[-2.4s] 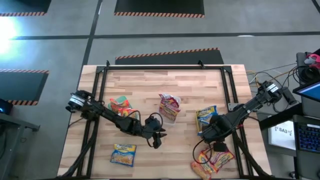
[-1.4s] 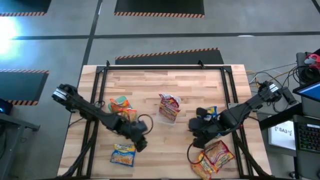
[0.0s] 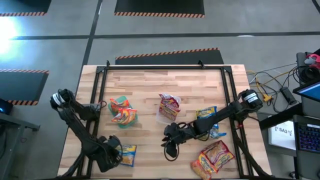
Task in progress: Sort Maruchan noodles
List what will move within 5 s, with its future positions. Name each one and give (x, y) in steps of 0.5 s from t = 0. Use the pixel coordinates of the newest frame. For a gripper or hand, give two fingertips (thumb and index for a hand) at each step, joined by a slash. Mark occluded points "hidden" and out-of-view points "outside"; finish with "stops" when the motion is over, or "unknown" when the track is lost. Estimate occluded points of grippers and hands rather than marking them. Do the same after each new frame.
blue and yellow noodle packet: (125, 155) (134, 154) (143, 149) (152, 143) (156, 140) (156, 139) (157, 139) (158, 139) (159, 140) stops
robot's left gripper: (115, 150)/(117, 153) (127, 147)/(129, 149) (143, 144)/(144, 148) (153, 137)/(154, 140) (153, 131)/(154, 135) (144, 139)/(146, 141) (145, 142)/(147, 142) (148, 142)/(150, 142) (152, 141)/(154, 142) stops
robot's right gripper: (162, 145)/(162, 141) (162, 145)/(163, 141) (165, 145)/(167, 141) (166, 146)/(168, 142) (168, 145)/(170, 141) (168, 143)/(170, 140) (167, 139)/(169, 136) (164, 140)/(167, 138) (164, 141)/(166, 138) (164, 141)/(165, 140) (165, 142)/(165, 142)

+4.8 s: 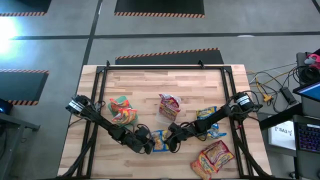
blue and yellow noodle packet: (161, 141) (162, 141) (171, 128) (182, 116) (197, 107) (205, 112) (206, 115) (208, 118) stops
robot's left gripper: (153, 141)/(155, 143) (153, 145)/(154, 147) (148, 144)/(150, 146) (148, 138)/(150, 141) (149, 135)/(150, 137) (149, 133)/(151, 136) stops
robot's right gripper: (164, 142)/(165, 141) (166, 141)/(166, 141) (170, 133)/(170, 133) (186, 116)/(186, 116) (201, 106)/(201, 106) (209, 112)/(209, 112) (210, 116)/(210, 116) (212, 121)/(212, 121) (209, 125)/(209, 124) (210, 127)/(210, 127) (214, 128)/(215, 124)

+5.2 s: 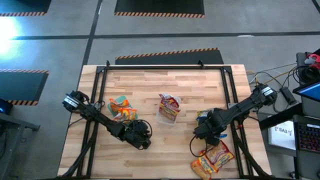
orange noodle packet: (204, 166) (204, 166) (204, 166) (204, 166) (204, 166) (201, 164) (195, 160) (192, 158) (191, 158) (189, 157) (187, 157)
crumpled blue and yellow noodle packet: (211, 133) (211, 133) hidden (211, 133) (211, 133) (211, 133) (208, 132) (205, 130) stops
robot's left gripper: (150, 132)/(152, 134) (150, 132)/(152, 134) (153, 133)/(155, 136) (158, 140)/(159, 143) (158, 139)/(159, 142) (158, 139)/(159, 142) (158, 139)/(159, 142) (160, 139)/(161, 143) (169, 149)/(169, 153) stops
robot's right gripper: (215, 132)/(216, 128) (206, 130)/(207, 127) (195, 151)/(195, 149) (199, 164)/(200, 163) (209, 173)/(210, 172) (210, 167)/(211, 166) (196, 154)/(197, 153) (195, 162)/(196, 161) (201, 160)/(202, 159) (200, 158)/(201, 156) (191, 153)/(192, 152)

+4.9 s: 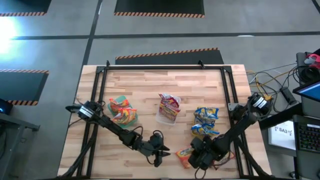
orange noodle packet: (187, 157) (183, 154) (183, 154) (184, 154) (184, 154) (184, 154) (183, 154) (181, 152) (175, 143) (159, 126) (141, 111)
robot's left gripper: (170, 150)/(170, 154) (169, 152)/(169, 155) (172, 148)/(173, 152) (176, 149)/(177, 155) (179, 152)/(179, 158) (178, 150)/(179, 156) (178, 150)/(178, 154) (176, 153)/(176, 153) (171, 142)/(171, 142) (159, 124)/(159, 124) (141, 105)/(141, 105)
robot's right gripper: (193, 155)/(194, 153) (187, 153)/(188, 152) (190, 163)/(193, 160) (191, 161)/(194, 158) (191, 161)/(194, 159) (187, 157)/(189, 154) (186, 158)/(188, 155) (190, 162)/(191, 159) (192, 157)/(193, 153) (193, 153)/(194, 149) (193, 153)/(194, 148)

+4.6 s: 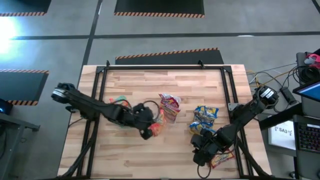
orange noodle packet: (156, 123) (137, 107) (121, 95) (118, 99) (119, 103) stops
robot's left gripper: (156, 121)/(156, 121) (136, 102)/(136, 102) (118, 93)/(118, 93) (113, 100)/(113, 100) (115, 106)/(115, 106) (116, 106)/(116, 106) (114, 103)/(116, 105) (114, 97)/(117, 100) (138, 109)/(140, 112) (147, 122)/(149, 126) (149, 122)/(151, 126)
robot's right gripper: (193, 152)/(194, 148) (193, 153)/(194, 148) (192, 151)/(192, 146) (191, 150)/(192, 146) (191, 150)/(192, 146) (191, 149)/(191, 145) (191, 149)/(191, 145) (190, 149)/(191, 145) (189, 150)/(191, 146) (195, 158)/(196, 154) (197, 163)/(199, 160)

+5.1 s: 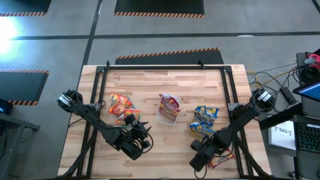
dark red noodle packet: (218, 156) (218, 154) (216, 153) (209, 153) (202, 153) (200, 152) (200, 152) (198, 150) (194, 147) (192, 144) (188, 144)
human hand: outside outside outside outside outside outside (30, 119)/(29, 124) (40, 137)/(34, 145) outside (111, 46)/(103, 50) outside
robot's left gripper: (149, 122)/(151, 125) (149, 120)/(151, 123) (149, 120)/(151, 124) (149, 120)/(151, 124) (149, 121)/(151, 124) (153, 127)/(155, 130) (165, 143)/(166, 147) (172, 147)/(173, 151) (176, 143)/(176, 147) (179, 141)/(180, 144) (179, 138)/(180, 141)
robot's right gripper: (197, 166)/(200, 164) (210, 171)/(213, 169) (223, 159)/(227, 157) (221, 156)/(225, 154) (205, 151)/(207, 146) (202, 159)/(205, 156) (208, 166)/(212, 164) (207, 162)/(214, 159) (200, 158)/(205, 154) (197, 154)/(202, 151) (192, 153)/(196, 148)

